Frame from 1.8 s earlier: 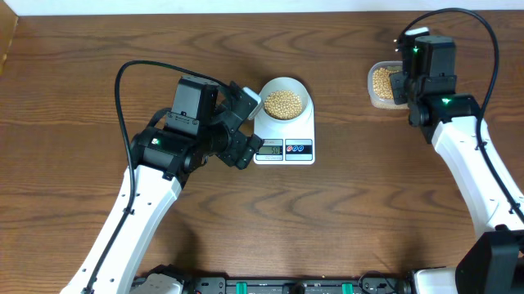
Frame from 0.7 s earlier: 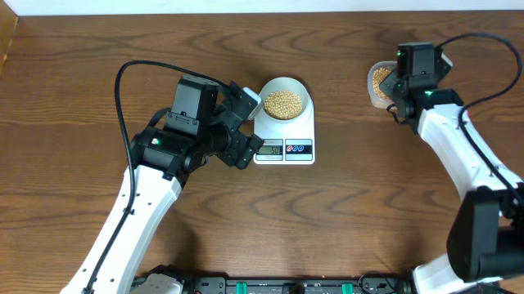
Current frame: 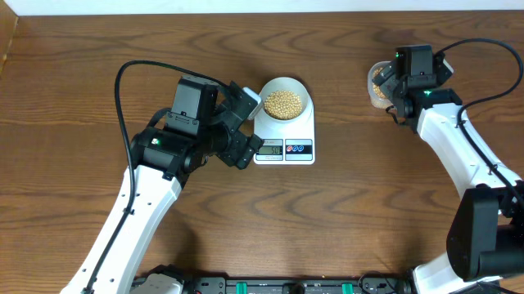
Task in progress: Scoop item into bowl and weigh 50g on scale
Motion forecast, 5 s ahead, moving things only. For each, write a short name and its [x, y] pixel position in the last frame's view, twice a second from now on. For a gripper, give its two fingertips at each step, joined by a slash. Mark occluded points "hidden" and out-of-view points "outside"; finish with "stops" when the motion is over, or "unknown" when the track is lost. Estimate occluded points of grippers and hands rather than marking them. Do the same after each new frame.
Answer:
robot's right gripper: [389, 75]/[416, 104] [396, 70]/[434, 92] [396, 97]/[443, 103] [394, 111]/[441, 112] stops

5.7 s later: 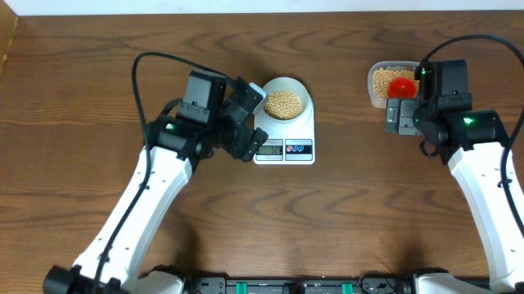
robot's left gripper: [240, 116]/[266, 137] [244, 119]/[270, 138] [254, 126]/[280, 143] [250, 127]/[278, 141] [253, 133]/[282, 145] [249, 137]/[281, 145] [249, 137]/[280, 145] [248, 136]/[279, 144] [250, 132]/[281, 140] [255, 120]/[286, 131] [256, 117]/[286, 130]

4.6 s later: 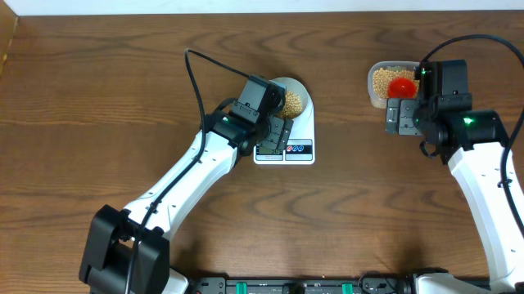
robot's left gripper: [255, 118]/[286, 130] [256, 116]/[286, 129] [241, 112]/[273, 128] [194, 136]/[230, 148] [161, 146]/[199, 150] [158, 160]/[194, 161] [157, 165]/[193, 165] stops

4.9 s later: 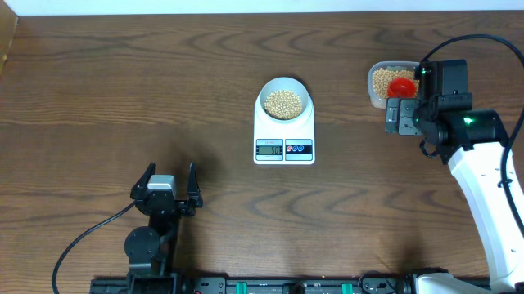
robot's right gripper: [393, 110]/[441, 112] [395, 111]/[443, 112] [402, 79]/[452, 84] [397, 145]/[442, 150] [396, 157]/[440, 161] [394, 162]/[441, 163] [393, 162]/[440, 163] [393, 162]/[440, 163] [392, 163]/[439, 162] [400, 162]/[449, 164] [401, 162]/[449, 164]

